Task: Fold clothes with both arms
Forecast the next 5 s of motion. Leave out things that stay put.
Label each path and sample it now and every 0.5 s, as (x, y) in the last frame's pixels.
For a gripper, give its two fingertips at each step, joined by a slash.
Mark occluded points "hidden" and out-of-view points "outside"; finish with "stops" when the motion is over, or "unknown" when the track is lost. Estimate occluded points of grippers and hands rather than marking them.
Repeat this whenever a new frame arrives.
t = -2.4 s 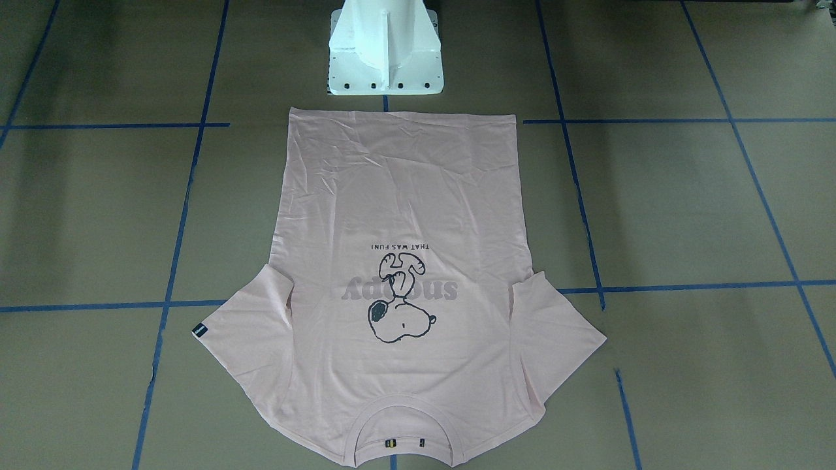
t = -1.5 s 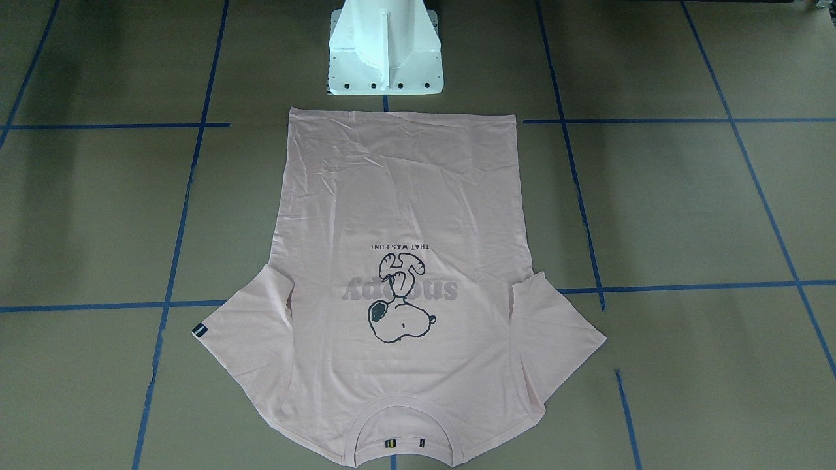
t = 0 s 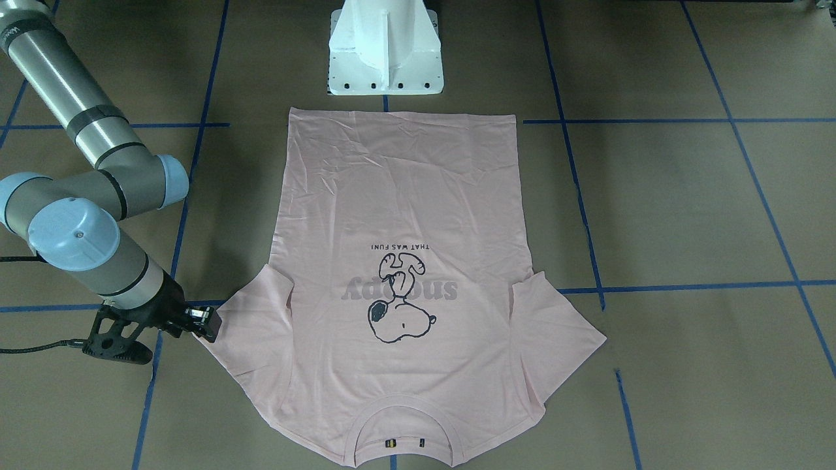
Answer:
robot's left gripper: outside outside outside outside outside outside/(831, 160) (833, 195)/(791, 177) (714, 244)/(671, 234) (639, 306)/(593, 300) (622, 342)/(583, 338) (614, 347)/(588, 345)
robot's right gripper: (216, 338)/(181, 333) (213, 339)/(186, 335) (202, 338)/(199, 338) (235, 338)/(234, 338) (300, 340)/(299, 340) (321, 352)/(299, 348) (310, 343)/(263, 335) (214, 313)/(169, 308) (179, 277)/(135, 276) stops

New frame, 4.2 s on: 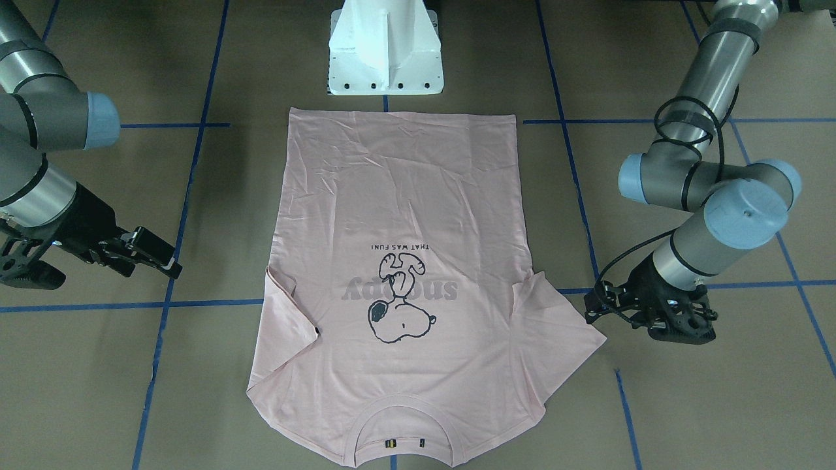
robot's left gripper: (631, 328)/(588, 322) (616, 346)/(586, 343) (605, 348)/(590, 347) (569, 347)/(568, 347) (497, 343)/(496, 343) (493, 362)/(492, 362) (502, 356)/(476, 354) (500, 333)/(468, 330) (512, 300)/(482, 295) (517, 298)/(488, 293) (524, 294)/(493, 288)
robot's right gripper: (178, 275)/(134, 273) (179, 274)/(135, 273) (179, 274)/(135, 273) (179, 274)/(135, 273) (179, 276)/(136, 274) (182, 276)/(138, 275) (187, 276)/(143, 275) (196, 274)/(151, 273) (214, 227)/(174, 223) (247, 168)/(212, 161) (286, 137)/(251, 134)

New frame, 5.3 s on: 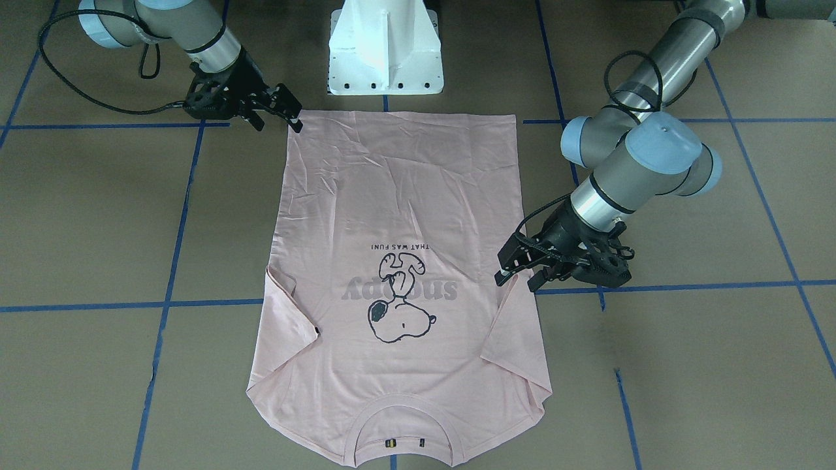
robot's left gripper: (527, 292)/(496, 285) (527, 284)/(495, 276) (528, 280)/(495, 272) (530, 279)/(497, 270) (532, 276)/(499, 267) (534, 275)/(500, 267) (536, 271)/(504, 265) (542, 191)/(516, 190) (524, 139)/(501, 143) (519, 120)/(497, 125) (519, 118)/(498, 123)
robot's right gripper: (299, 131)/(264, 130) (298, 132)/(263, 130) (301, 128)/(269, 120) (311, 117)/(284, 105) (309, 115)/(286, 104) (303, 114)/(296, 110) (297, 115)/(297, 115) (299, 108)/(299, 107) stops

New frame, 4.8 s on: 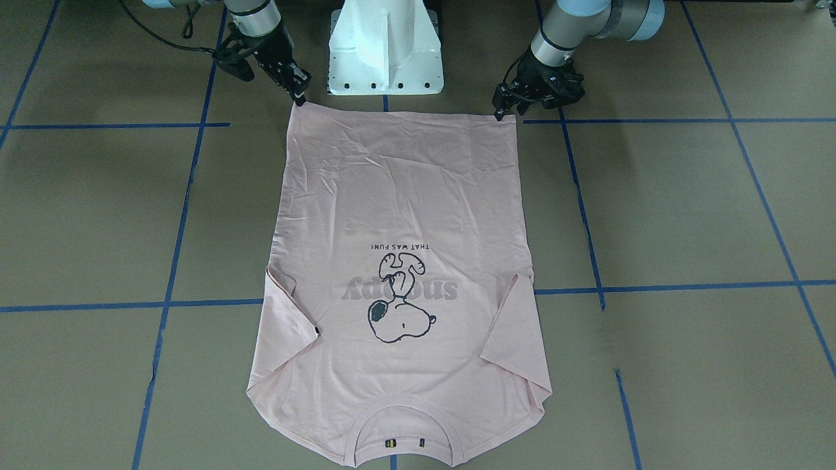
pink Snoopy T-shirt: (401, 289) (401, 289) (401, 289) (400, 283) (398, 264) (395, 246) (394, 240) (397, 266) (399, 278) (399, 283) (400, 288)
robot's left gripper: (518, 118)/(497, 123) (519, 120)/(501, 124) (519, 121)/(503, 126) (510, 123)/(509, 123) (501, 102)/(501, 102) (488, 41)/(488, 41) (491, 93)/(490, 93) (516, 199)/(516, 200) (545, 262)/(545, 262) (551, 301)/(551, 302) (551, 309)/(551, 310)
robot's right gripper: (302, 105)/(301, 105) (301, 105)/(300, 105) (299, 105)/(299, 105) (299, 105)/(299, 105) (286, 100)/(285, 99) (256, 67)/(255, 66) (278, 132)/(277, 132) (277, 238)/(277, 237) (268, 318)/(268, 318) (273, 358)/(272, 358) (272, 365)/(271, 364)

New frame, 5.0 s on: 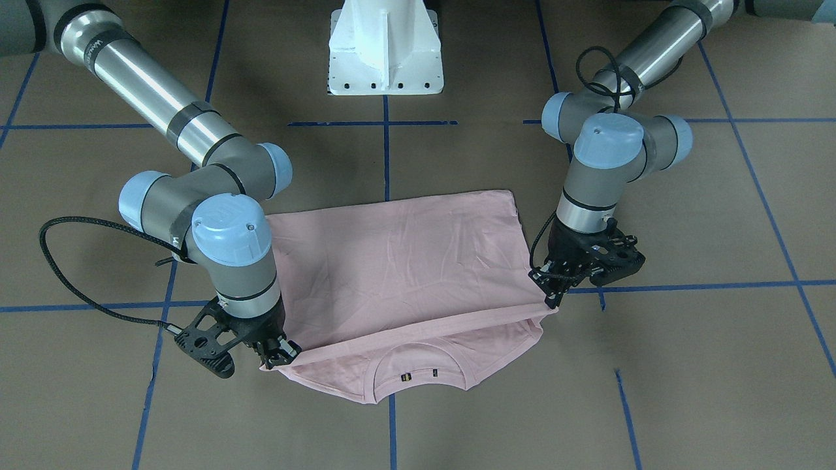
pink Snoopy T-shirt: (400, 289) (400, 290) (400, 290) (400, 290) (400, 290) (400, 290) (395, 285) (385, 276) (373, 260) (341, 198) (336, 184)
robot's left gripper: (551, 309)/(550, 310) (551, 310)/(546, 312) (552, 310)/(543, 313) (554, 310)/(545, 313) (553, 310)/(544, 313) (554, 310)/(545, 313) (554, 310)/(545, 313) (555, 310)/(546, 313) (554, 309)/(545, 312) (533, 285)/(522, 287) (501, 224)/(489, 227)
robot's right gripper: (272, 365)/(272, 364) (280, 374)/(270, 368) (293, 366)/(267, 350) (280, 278)/(253, 264) (279, 236)/(254, 222) (282, 231)/(258, 218) (274, 229)/(262, 222) (270, 223)/(270, 223) (259, 166)/(258, 166) (279, 77)/(279, 77) (290, 63)/(272, 58)

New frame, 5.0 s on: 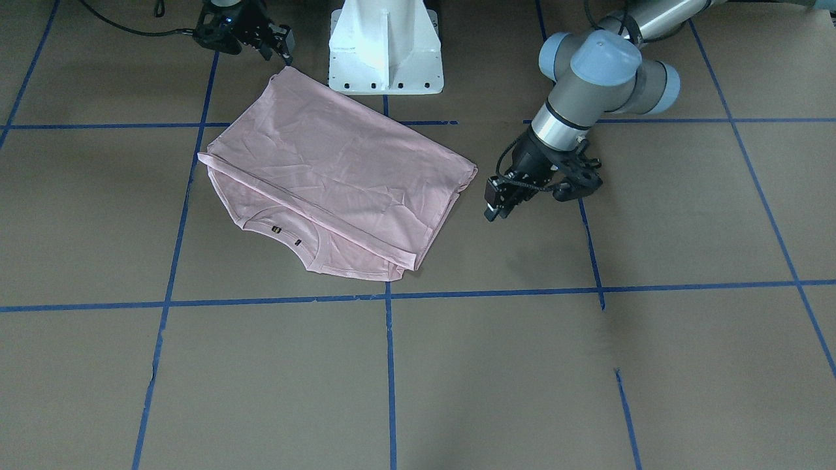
pink Snoopy T-shirt: (336, 183) (336, 183) (336, 183) (336, 183) (338, 184) (348, 196) (369, 225) (390, 253) (399, 265) stops
robot's left gripper: (499, 220)/(487, 222) (477, 170)/(462, 176) (473, 162)/(457, 170) (472, 164)/(460, 170) (469, 171)/(469, 171) (481, 186)/(480, 186) (497, 261)/(497, 261) (498, 349)/(497, 349) (514, 369)/(509, 372) (529, 324)/(517, 330) (528, 315)/(515, 321)
robot's right gripper: (290, 65)/(270, 60) (271, 105)/(239, 94) (272, 131)/(240, 120) (271, 135)/(239, 123) (270, 139)/(237, 126) (270, 138)/(238, 126) (271, 137)/(239, 126) (272, 137)/(240, 126) (280, 140)/(248, 129) (317, 159)/(286, 146) (346, 165)/(318, 152)

